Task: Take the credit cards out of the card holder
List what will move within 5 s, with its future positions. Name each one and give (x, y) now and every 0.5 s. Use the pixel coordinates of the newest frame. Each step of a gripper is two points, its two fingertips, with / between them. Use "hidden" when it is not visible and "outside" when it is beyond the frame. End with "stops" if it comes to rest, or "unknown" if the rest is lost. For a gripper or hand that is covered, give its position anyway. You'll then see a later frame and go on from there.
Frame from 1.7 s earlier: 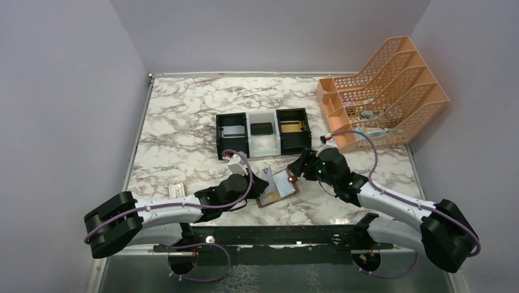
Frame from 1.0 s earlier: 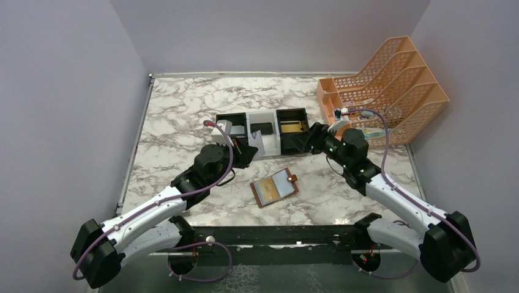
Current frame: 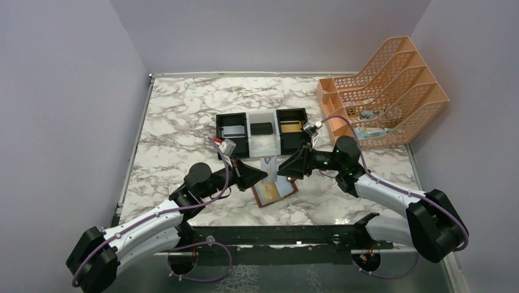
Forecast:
silver credit card: (268, 168) (271, 171) (274, 168) (274, 161) (259, 145) (247, 130) (240, 131) (234, 132) hidden hidden hidden
robot's left gripper: (267, 173)/(267, 173) (269, 177)/(269, 177) (262, 172)/(272, 181) (226, 169)/(245, 168) (207, 176)/(229, 170) (196, 172)/(216, 162) (189, 162)/(209, 150) (185, 161)/(204, 148) (185, 160)/(204, 148) (185, 161)/(204, 148) (190, 162)/(209, 150)
robot's right gripper: (278, 173)/(278, 170) (276, 175)/(276, 175) (277, 172)/(277, 172) (279, 162)/(279, 162) (260, 145)/(260, 145) (247, 130)/(247, 130) (232, 125)/(232, 125) (234, 124)/(234, 124) (234, 127)/(234, 127) stops

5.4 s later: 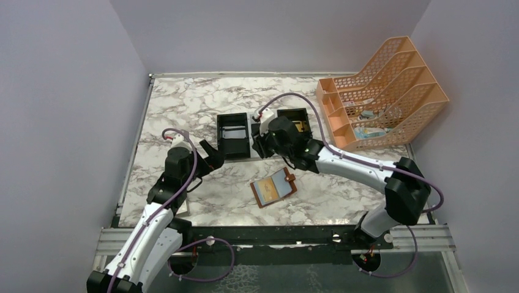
robot's left gripper: (208, 162)/(225, 153) (229, 169)/(243, 164) (245, 182)/(259, 180) (252, 186)/(263, 185) (257, 190)/(264, 189) (258, 191)/(264, 190) (259, 194)/(264, 194) (263, 191)/(263, 191) (262, 190)/(262, 190) (260, 190)/(260, 190) (254, 189)/(261, 189)
robot's right gripper: (253, 146)/(258, 143) (266, 173)/(271, 170) (269, 184)/(273, 181) (280, 188)/(283, 187) (275, 188)/(277, 187) (274, 187)/(276, 186) (274, 186)/(275, 186) (276, 184)/(277, 184) stops

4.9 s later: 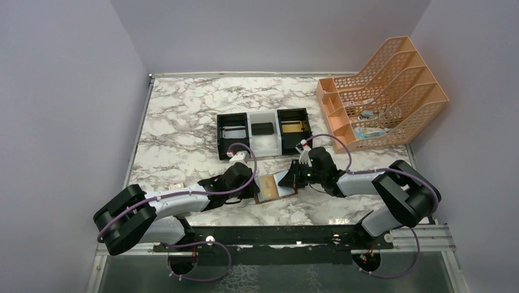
brown leather card holder: (275, 186) (275, 186) (277, 186) (278, 185) (280, 185) (281, 184) (281, 183) (281, 182) (282, 180) stops
gold credit card: (269, 187) (269, 187) (271, 186) (272, 185) (273, 185) (274, 184) (275, 183) stops
robot's left gripper: (256, 190)/(259, 189) (257, 189)/(263, 188) (263, 189)/(264, 189) (264, 187)/(264, 187) stops

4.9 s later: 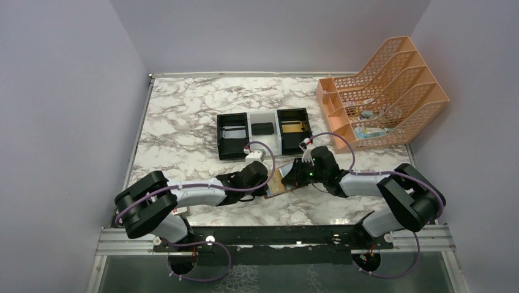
robot's left gripper: (268, 187)/(268, 187) (265, 185)/(271, 185) (270, 186)/(270, 186) (270, 186)/(270, 186) (270, 186)/(270, 186) (267, 188)/(267, 188) (266, 185)/(268, 185) (279, 182)/(281, 182) (275, 183)/(278, 184) (276, 182)/(277, 182) (279, 180)/(279, 180)
robot's right gripper: (282, 181)/(284, 181) (282, 182)/(284, 182) (282, 182)/(284, 182) (280, 180)/(280, 180) (283, 180)/(283, 180) (285, 180)/(285, 180) (288, 180)/(288, 180) (288, 180)/(288, 180) (289, 180)/(289, 180) (294, 178)/(294, 178) (292, 179)/(295, 179)

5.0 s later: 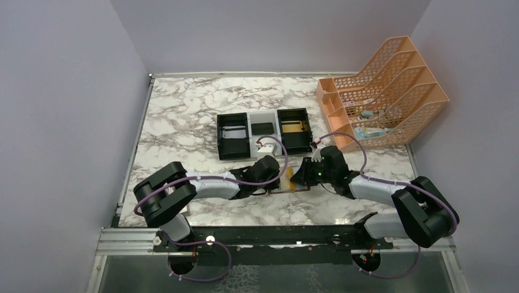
gold credit card: (287, 179) (290, 178) (292, 177) (292, 177) (293, 177) (293, 176) (293, 176) (293, 176) (296, 173) (300, 165) (304, 142)
robot's left gripper: (279, 180)/(279, 180) (280, 180)/(280, 180) (280, 180)/(281, 180) (285, 182)/(290, 182) (284, 181)/(286, 182) (284, 182)/(285, 182) (284, 182)/(285, 182) (284, 182)/(285, 182) (284, 182)/(285, 182) (279, 174)/(290, 176) (258, 154)/(280, 156)
robot's right gripper: (292, 179)/(295, 179) (292, 179)/(292, 179) (297, 176)/(297, 176) (297, 176)/(297, 176) (297, 176)/(297, 176) (294, 177)/(296, 177) (294, 179)/(295, 179) (293, 178)/(294, 179) (294, 175)/(294, 175) (300, 166)/(300, 166) (307, 147)/(307, 147)

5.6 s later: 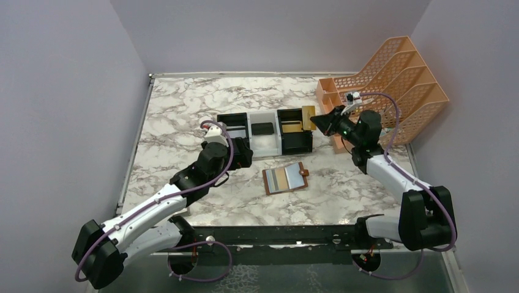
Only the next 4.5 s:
gold credit card: (309, 117) (299, 119) (292, 126) (291, 127) hidden hidden hidden (292, 127) stops
robot's left gripper: (230, 153)/(252, 151) (234, 157)/(255, 156) (233, 156)/(254, 155) (233, 157)/(254, 156) (233, 158)/(254, 157) (232, 160)/(253, 159) (231, 161)/(252, 159) (232, 161)/(252, 159) (235, 164)/(255, 162) (238, 167)/(258, 165)
robot's right gripper: (312, 118)/(312, 118) (302, 118)/(302, 118) (297, 118)/(297, 118) (294, 122)/(294, 122) (291, 123)/(291, 123) (289, 126)/(290, 123) (290, 127)/(291, 123) (294, 128)/(300, 122) (293, 154)/(298, 153) (283, 175)/(288, 173)

